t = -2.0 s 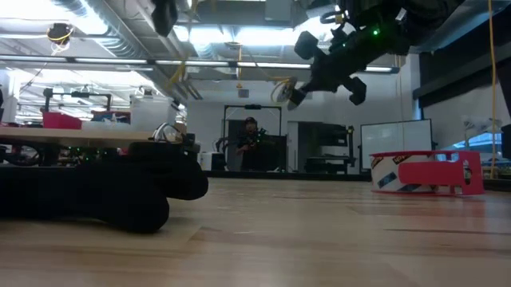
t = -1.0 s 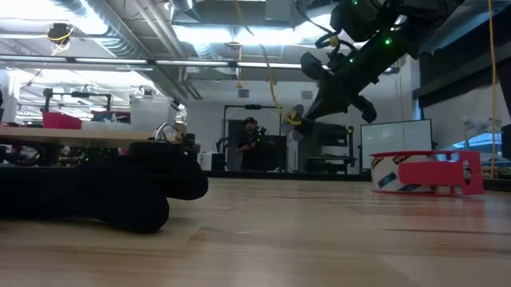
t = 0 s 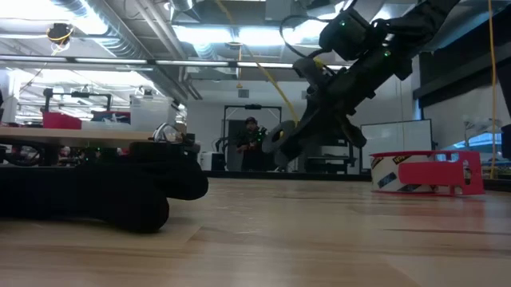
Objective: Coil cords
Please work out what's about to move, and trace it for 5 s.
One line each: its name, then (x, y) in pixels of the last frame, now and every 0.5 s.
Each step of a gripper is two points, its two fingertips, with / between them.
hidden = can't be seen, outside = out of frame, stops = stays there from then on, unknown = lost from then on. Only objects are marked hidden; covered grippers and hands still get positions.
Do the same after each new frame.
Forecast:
gray spool: (283, 143) (274, 126) (274, 117) (274, 108) (310, 51) (332, 37) (348, 37) (364, 37) (329, 38) (293, 33) (282, 25)
yellow cord: (252, 56) (220, 70) (212, 76) (205, 82) (226, 56) (250, 81) (272, 120) (295, 160) (295, 163) (290, 157) (287, 153)
robot's left gripper: outside outside outside outside outside (74, 13)/outside (79, 13)/outside (121, 23)/(117, 5) (155, 69)/(157, 53) (198, 70)/(203, 59) (224, 98)/(232, 92)
robot's right gripper: (293, 140)/(293, 140) (282, 124)/(282, 124) (289, 119)/(289, 119) (286, 112)/(286, 112) (317, 38)/(317, 38) (355, 12)/(355, 12) (395, 8)/(395, 8) (376, 35)/(376, 35) (346, 50)/(346, 50) (293, 35)/(293, 35) (288, 38)/(288, 39)

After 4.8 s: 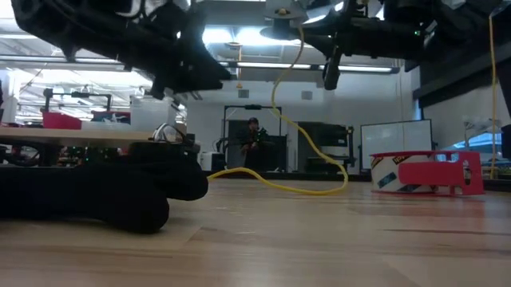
gray spool: (283, 22) (280, 28) (278, 34) (276, 36) (278, 26) (278, 24) (276, 30) (275, 30) (275, 30) (275, 40) (279, 73)
yellow cord: (287, 153) (287, 153) (286, 153) (286, 152) (285, 150) (284, 149) (285, 151) (285, 151) (285, 151) (281, 154) (267, 161)
robot's left gripper: (223, 85)/(231, 78) (230, 102)/(238, 97) (267, 106)/(277, 101) (258, 106)/(270, 101) (258, 108)/(269, 101) (262, 107)/(273, 101) (268, 115)/(279, 109) (274, 118)/(285, 109) (277, 116)/(288, 107) (280, 117)/(282, 115) (260, 134)/(260, 133)
robot's right gripper: (290, 30)/(290, 31) (288, 40)/(288, 40) (286, 41)/(286, 41) (286, 41)/(286, 41) (290, 27)/(290, 27) (288, 30)/(288, 31) (287, 35)/(287, 36) (287, 36)/(287, 37) (287, 36)/(287, 36) (286, 44)/(286, 45) (288, 76)/(288, 76)

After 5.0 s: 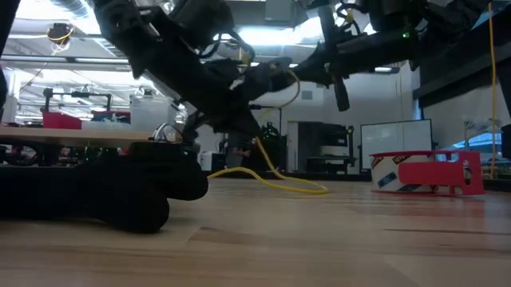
gray spool: (279, 73) (287, 103) (288, 103) (286, 104) (293, 122) (292, 116) (280, 119) (273, 116) (272, 103) (270, 95) (269, 87)
yellow cord: (267, 161) (252, 159) (253, 163) (249, 164) (251, 165) (259, 162) (268, 159) (266, 161) (257, 162) (260, 162) (267, 160)
robot's left gripper: (260, 134)/(260, 133) (239, 115)/(240, 115) (237, 127)/(237, 127) (237, 125)/(238, 125) (241, 126)/(241, 126) (264, 97)/(264, 97) (285, 83)/(285, 83) (287, 94)/(287, 93) (259, 113)/(259, 113) (243, 119)/(243, 118) (254, 125)/(255, 125)
robot's right gripper: (288, 76)/(288, 76) (296, 102)/(296, 103) (294, 97)/(294, 97) (297, 99)/(297, 99) (306, 121)/(306, 122) (307, 121)/(307, 121) (295, 113)/(295, 114) (286, 116)/(286, 117) (282, 98)/(282, 99) (284, 91)/(284, 91) (281, 83)/(281, 84)

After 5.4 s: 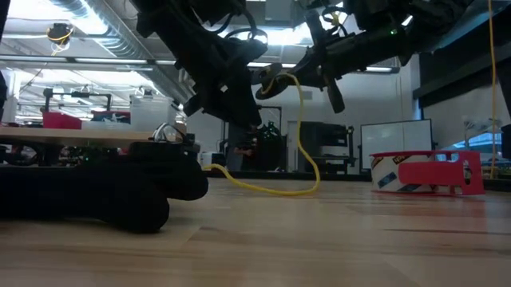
gray spool: (268, 81) (276, 74) (308, 67) (328, 58) (317, 53) (298, 51) (296, 44) (296, 42) (296, 41) (296, 40) (295, 59)
yellow cord: (271, 159) (271, 158) (282, 158) (288, 156) (284, 155) (278, 155) (275, 152) (275, 152) (274, 151) (274, 151) (254, 150)
robot's left gripper: (249, 129)/(258, 124) (235, 131)/(245, 128) (186, 109)/(195, 107) (154, 109)/(160, 102) (196, 111)/(203, 103) (271, 121)/(280, 119) (300, 115)/(309, 111) (299, 128)/(309, 124) (300, 128)/(305, 126) (304, 126)/(304, 126) (263, 136)/(263, 136)
robot's right gripper: (280, 81)/(280, 82) (282, 83)/(283, 83) (322, 65)/(322, 66) (343, 71)/(343, 72) (325, 68)/(325, 68) (309, 57)/(309, 57) (307, 50)/(306, 51) (307, 49)/(307, 50) (307, 46)/(307, 47) (307, 46)/(307, 47) (305, 65)/(305, 66)

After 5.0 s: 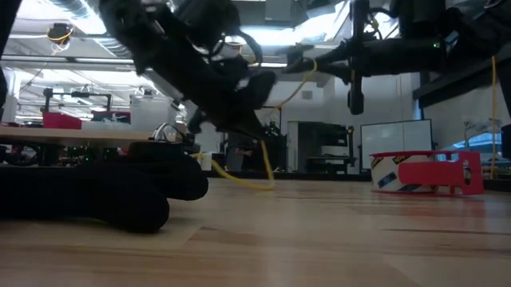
gray spool: (295, 59) (303, 100) (311, 122) (314, 127) (307, 128) (286, 138) (273, 122) (272, 105) (277, 97) (286, 89) (300, 78)
yellow cord: (254, 150) (238, 155) (235, 155) (225, 153) (218, 149) (212, 147) (218, 148) (226, 156) (229, 160) (234, 156) (242, 149)
robot's left gripper: (263, 136)/(263, 136) (243, 146)/(243, 146) (257, 134)/(257, 134) (262, 128)/(262, 128) (272, 113)/(272, 113) (279, 106)/(279, 106) (284, 101)/(284, 101) (265, 123)/(265, 123) (265, 119)/(265, 119) (259, 126)/(267, 120) (245, 135)/(253, 131)
robot's right gripper: (305, 65)/(305, 66) (313, 102)/(313, 103) (322, 121)/(322, 121) (321, 117)/(322, 117) (320, 126)/(320, 126) (295, 130)/(295, 130) (286, 113)/(287, 113) (283, 99)/(284, 99) (290, 89)/(290, 89) (289, 88)/(289, 88) (297, 71)/(298, 71)

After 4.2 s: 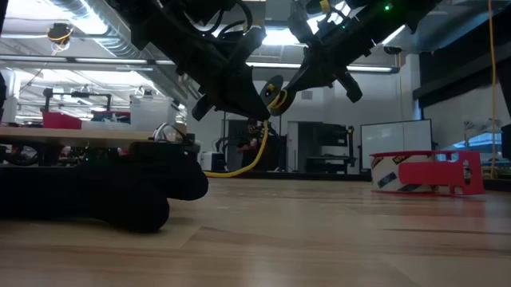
gray spool: (277, 96) (292, 84) (306, 73) (335, 78) (341, 76) (333, 68) (329, 63) (326, 59) (325, 59) (326, 56) (326, 51)
yellow cord: (230, 159) (237, 153) (245, 147) (267, 150) (278, 153) (277, 152) (277, 152) (276, 151) stops
robot's left gripper: (266, 119)/(266, 119) (257, 129)/(265, 122) (244, 132)/(251, 128) (243, 131)/(250, 128) (276, 129)/(283, 125) (315, 150)/(323, 144) (326, 149)/(334, 145) (330, 147)/(339, 142) (321, 142)/(330, 138) (322, 143)/(330, 139) (321, 143)/(326, 141)
robot's right gripper: (289, 89)/(289, 89) (290, 87)/(290, 87) (308, 66)/(308, 67) (352, 72)/(352, 72) (349, 77)/(349, 78) (341, 74)/(341, 75) (337, 65)/(337, 66) (337, 66)/(337, 66) (337, 66)/(337, 67) (336, 60)/(336, 61) (336, 58)/(336, 58)

